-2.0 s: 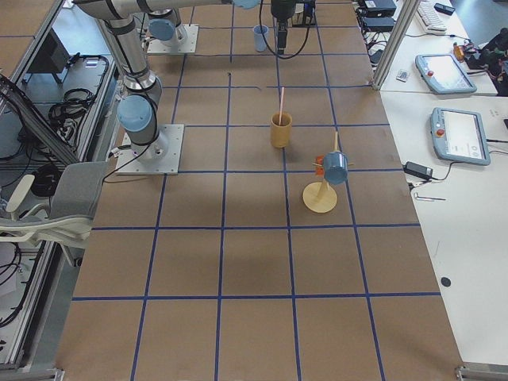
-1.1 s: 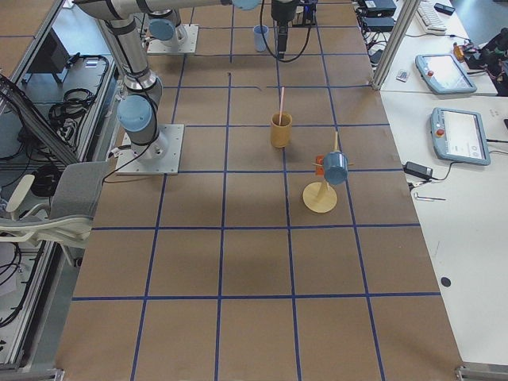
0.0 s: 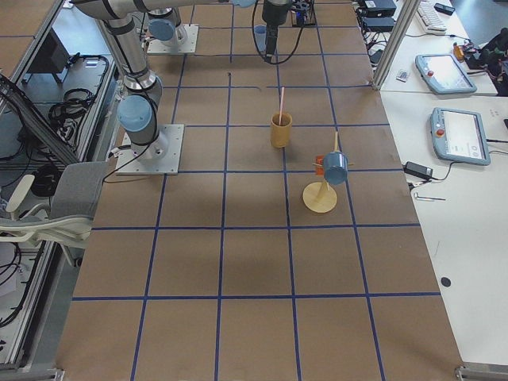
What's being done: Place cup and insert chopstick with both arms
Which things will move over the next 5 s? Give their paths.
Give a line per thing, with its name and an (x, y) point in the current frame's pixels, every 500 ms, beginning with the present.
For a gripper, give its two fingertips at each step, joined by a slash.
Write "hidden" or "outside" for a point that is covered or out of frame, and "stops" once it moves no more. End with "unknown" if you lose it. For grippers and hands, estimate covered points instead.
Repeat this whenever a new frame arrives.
light blue cup: (260, 38) (260, 38) (260, 38) (260, 38) (260, 38) (261, 38) (262, 38) (263, 37) hidden hidden (266, 77)
pink chopstick: (281, 113) (281, 113) (281, 113) (281, 113) (281, 113) (281, 113) (281, 112) (280, 110) (285, 109) (282, 101) (280, 90)
tan wooden cylindrical holder: (281, 130) (281, 130) (281, 130) (281, 130) (281, 130) (281, 130) (281, 130) (281, 130) (291, 126) stops
robot's left gripper: outside outside (266, 2)/(266, 11) (259, 14)/(259, 22) (260, 19)/(260, 27) (259, 24)/(259, 31) (258, 29)/(258, 31) (263, 30)/(263, 30) (265, 43)/(266, 44) (264, 66)/(264, 66) (263, 68)/(263, 69)
robot's right gripper: (268, 46)/(267, 62) (266, 50)/(263, 64) (280, 57)/(272, 70) (293, 70)/(281, 81) (297, 85)/(281, 94) (289, 92)/(272, 100) (287, 91)/(272, 97) (282, 93)/(275, 96) (280, 91)/(279, 92) (277, 80)/(275, 81) (274, 62)/(272, 63)

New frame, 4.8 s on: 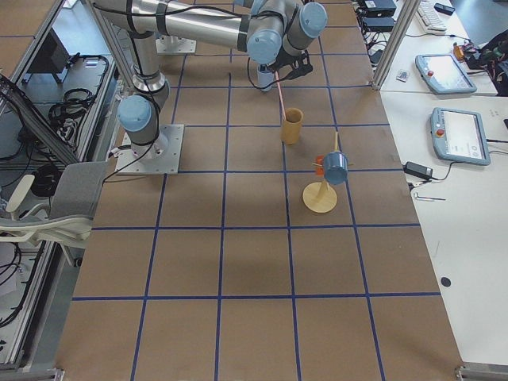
pink chopstick: (281, 96) (280, 80) (279, 64) (277, 59) (274, 55) (269, 55) (265, 55) (262, 56) (261, 59) stops
robot's left gripper: (262, 69)/(263, 70) (263, 68)/(264, 68) (263, 68)/(263, 68) (263, 60)/(268, 67) (271, 34)/(276, 43) outside/(277, 2) outside outside outside stops
robot's right gripper: (274, 70)/(273, 71) (273, 51)/(271, 51) (270, 38)/(268, 39) (268, 34)/(266, 35) (266, 27)/(264, 28) (262, 12)/(260, 12) (260, 14)/(258, 15) (256, 27)/(254, 27) (259, 29)/(253, 31) (269, 28)/(251, 36) (277, 39)/(266, 52)

